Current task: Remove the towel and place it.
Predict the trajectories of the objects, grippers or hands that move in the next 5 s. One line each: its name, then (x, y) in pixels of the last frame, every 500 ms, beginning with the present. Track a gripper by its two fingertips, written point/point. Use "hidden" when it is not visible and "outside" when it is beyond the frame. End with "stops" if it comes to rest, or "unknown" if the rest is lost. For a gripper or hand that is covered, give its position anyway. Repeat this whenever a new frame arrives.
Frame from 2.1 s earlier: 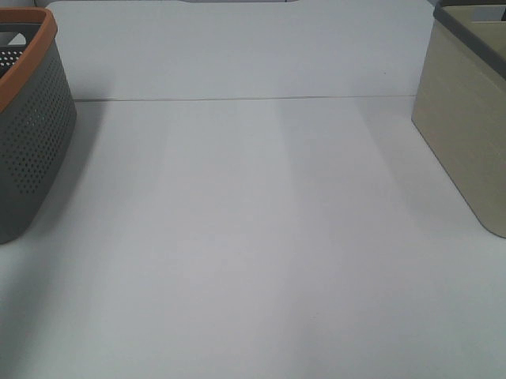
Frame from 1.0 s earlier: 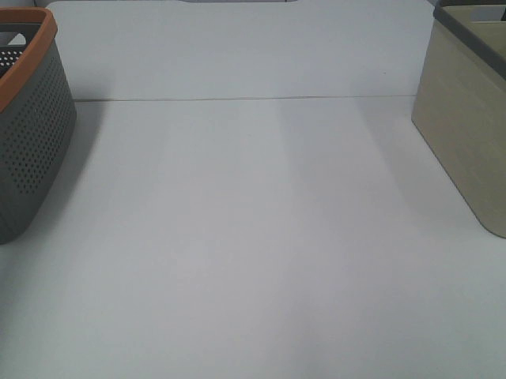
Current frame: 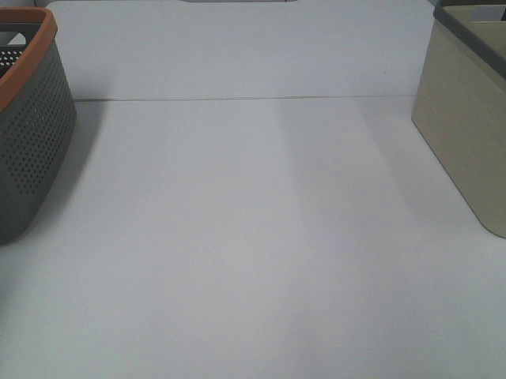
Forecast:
dark navy towel: hidden hidden hidden hidden hidden hidden hidden (51, 49) (142, 65) (216, 90) (192, 90)

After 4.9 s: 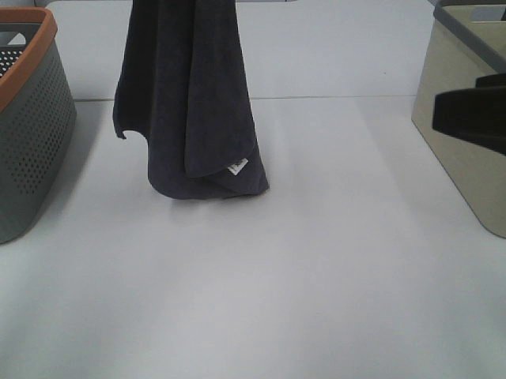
dark navy towel: (190, 91) (200, 88) (211, 85) (227, 89) (232, 89) (235, 88) (239, 88) (239, 88) (242, 90) (248, 82) (249, 79)
right gripper: (432, 118)/(436, 103) (383, 99)/(386, 86) (338, 80)/(341, 69) (282, 86)/(292, 64) (259, 130)/(270, 95) (259, 160)/(274, 126) (255, 162)/(274, 138) (255, 157)/(265, 147) (263, 159)/(267, 154) (298, 123)/(301, 118) (331, 65)/(334, 60)

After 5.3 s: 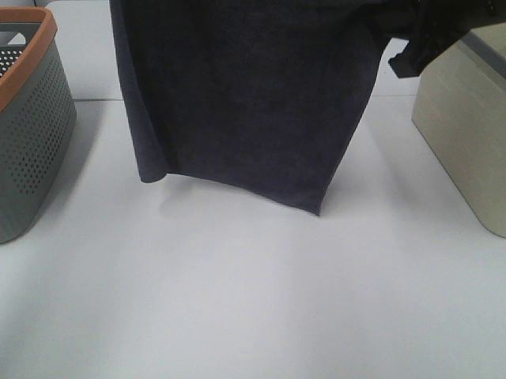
dark navy towel: (247, 81) (254, 73) (253, 38) (250, 45) (253, 41) (253, 59) (252, 101) (250, 144) (250, 176) (243, 197) (236, 205)
left gripper: outside outside outside outside outside outside outside (150, 181)/(155, 178) (134, 197)/(139, 195) (135, 199)/(140, 196) (149, 213)/(157, 196)
right gripper: (346, 24)/(349, 19) (336, 3)/(338, 1) outside outside outside outside outside (330, 183)/(335, 186) (332, 211)/(338, 214) (328, 216)/(355, 219) (329, 209)/(361, 216)

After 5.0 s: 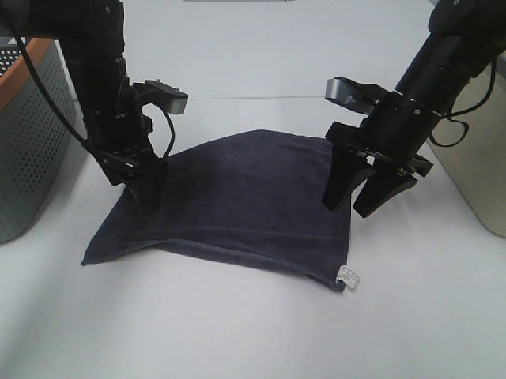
left gripper: (149, 213)/(157, 196) (119, 138)/(151, 131) (89, 62)/(145, 67) (61, 28)/(128, 35) outside outside outside outside outside outside outside
right gripper: (329, 209)/(361, 216) (364, 128)/(404, 138) (399, 47)/(446, 60) (437, 6)/(488, 23) outside outside outside outside outside outside outside

